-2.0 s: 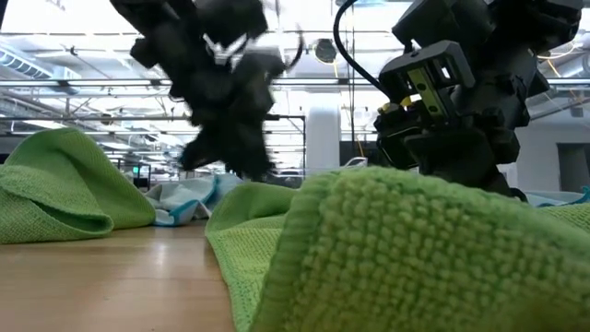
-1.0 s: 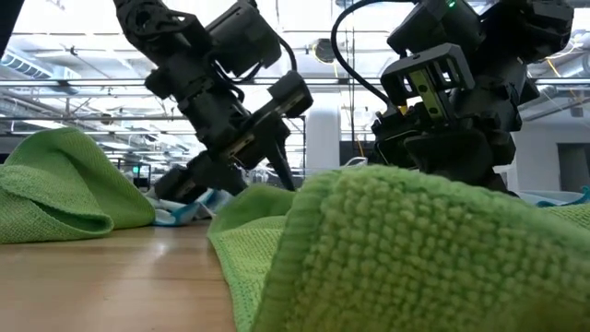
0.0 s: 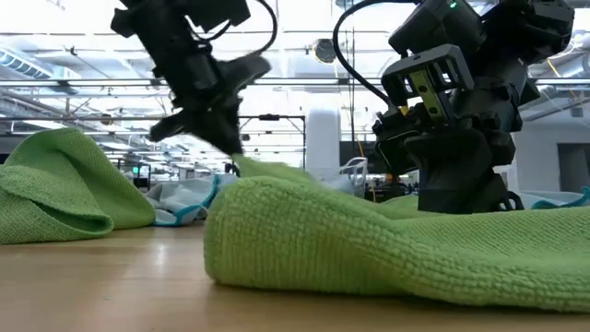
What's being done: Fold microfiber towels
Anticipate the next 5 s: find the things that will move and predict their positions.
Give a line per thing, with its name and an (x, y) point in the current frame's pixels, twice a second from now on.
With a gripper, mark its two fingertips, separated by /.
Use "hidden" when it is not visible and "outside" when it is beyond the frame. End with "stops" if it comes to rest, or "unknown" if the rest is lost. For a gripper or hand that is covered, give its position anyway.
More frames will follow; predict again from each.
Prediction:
robot's left gripper: (242, 161)/(243, 160) (226, 169)/(240, 162) (263, 146)/(274, 136) (273, 150)/(274, 149) (283, 194)/(284, 194) (282, 173)/(283, 172) (254, 178)/(259, 175) (223, 208)/(244, 201) (205, 217)/(227, 212) stops
robot's right gripper: (432, 249)/(432, 249) (396, 171)/(410, 187) (398, 109)/(412, 127) (402, 164)/(405, 169) (395, 217)/(395, 217) (383, 218)/(383, 218) (380, 185)/(383, 188) (391, 178)/(407, 192) (394, 186)/(405, 198) (396, 191)/(398, 194) (394, 195)/(400, 203)

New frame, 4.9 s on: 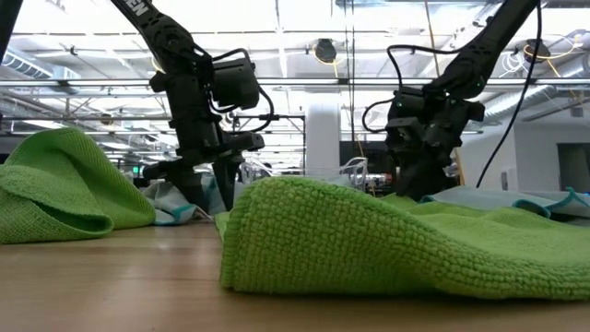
green microfiber towel: (400, 238) (400, 238) (400, 238) (400, 238) (400, 238) (400, 238) (385, 223) (366, 205) (347, 186) (348, 186) (354, 190)
robot's left gripper: (207, 217)/(231, 211) (207, 217)/(231, 211) (230, 200)/(253, 189) (222, 220)/(249, 210) (222, 219)/(242, 212) (227, 217)/(242, 210) (232, 217)/(232, 216) (244, 145)/(244, 145) (240, 96)/(240, 96) (222, 89)/(222, 89) (236, 125)/(236, 125)
robot's right gripper: (398, 196)/(405, 204) (390, 196)/(392, 198) (392, 194)/(393, 194) (393, 194)/(393, 194) (393, 195)/(393, 195) (393, 194)/(393, 194) (390, 194)/(390, 194) (379, 146)/(379, 146) (419, 92)/(419, 92) (469, 116)/(469, 116) (517, 132)/(517, 132)

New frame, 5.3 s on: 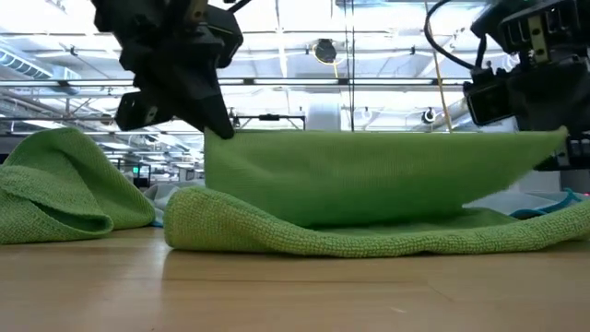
green microfiber towel: (358, 192) (359, 196) (360, 200) (362, 206) (365, 219) (368, 229) (370, 232) (363, 233) (355, 232) stops
robot's left gripper: (227, 137)/(228, 137) (216, 133)/(217, 133) (208, 162)/(208, 162) (205, 156)/(206, 155) (191, 152)/(207, 123) (257, 137)/(277, 105) (258, 252)/(261, 249) (252, 175)/(256, 170) (214, 156)/(229, 142) (233, 157)/(257, 137) (220, 193)/(247, 177)
robot's right gripper: (545, 138)/(545, 138) (577, 152)/(577, 152) outside outside outside (510, 96)/(530, 131) outside outside (538, 96)/(540, 101) (555, 123)/(557, 127) (529, 114)/(530, 118)

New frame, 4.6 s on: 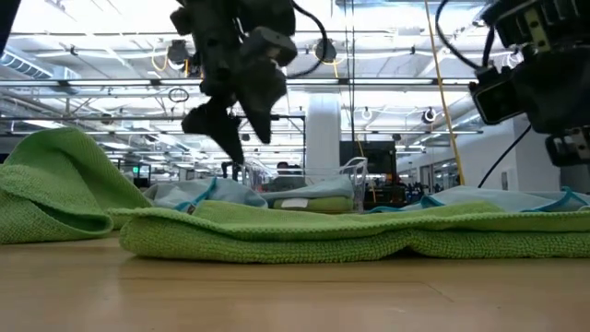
green microfiber towel: (355, 232) (355, 232) (355, 232) (345, 229) (334, 220) (330, 216) (327, 212) (324, 208) (323, 207) (323, 207) (329, 207)
robot's left gripper: (240, 163)/(264, 143) (222, 196)/(247, 180) (212, 228)/(224, 219) (228, 188)/(229, 188) (233, 150)/(233, 149) (252, 138)/(252, 137) (251, 134)/(251, 133) (263, 131)/(264, 131) (241, 137)/(247, 129) (88, 151)/(99, 116) (116, 179)/(164, 141)
robot's right gripper: (552, 122)/(554, 125) (529, 111)/(530, 115) (517, 99)/(518, 102) (400, 84)/(400, 90) (303, 104)/(296, 137) (275, 121)/(265, 150) (269, 131)/(256, 155) (264, 148)/(258, 159) (262, 154)/(262, 154) (267, 151)/(267, 151) (265, 143)/(265, 143)

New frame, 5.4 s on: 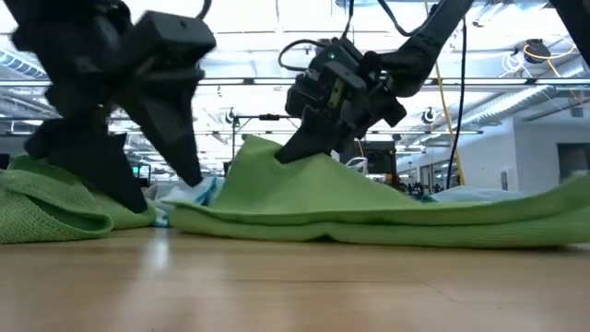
green microfiber towel: (355, 207) (346, 199) (349, 198) (352, 196) (360, 192) (367, 188) (365, 187) (367, 184) (369, 181) (375, 155) (396, 35)
robot's left gripper: (146, 211)/(199, 184) (218, 171)/(253, 155) (232, 163)/(258, 160) (231, 190)/(255, 185) (256, 170)/(281, 165) (281, 183)/(293, 184) (284, 188)/(290, 188) (285, 195)/(286, 194) (299, 179)/(299, 179) (299, 120)/(299, 120) outside
robot's right gripper: (279, 161)/(279, 161) (294, 155)/(294, 155) (299, 153)/(299, 153) (318, 153)/(318, 153) (332, 125)/(332, 125) (347, 137)/(347, 137) (347, 135)/(347, 135) (347, 135)/(347, 135) (347, 137)/(347, 137) (352, 87)/(352, 87) outside

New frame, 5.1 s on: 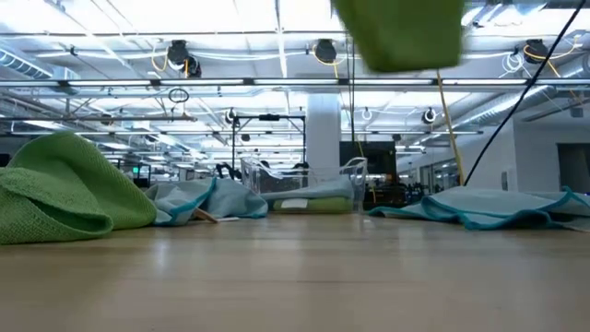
green microfiber towel: (400, 11) hidden (371, 155) (415, 93) (395, 136) (367, 190) (368, 198) (369, 207) stops
robot's left gripper: outside (277, 1)/(277, 1) (279, 116)/(279, 115) outside (264, 109)/(265, 109) (290, 129)/(290, 129) (295, 156)/(295, 156) (292, 161)/(292, 161) (292, 161)/(292, 161) (292, 161)/(292, 161) (287, 165)/(287, 165)
robot's right gripper: outside (371, 61)/(371, 61) (376, 126)/(376, 126) outside (373, 136)/(373, 136) (385, 154)/(388, 163) (350, 160)/(361, 177) (322, 185)/(337, 204) (321, 202)/(332, 217) (323, 206)/(326, 214) (320, 207)/(320, 207)

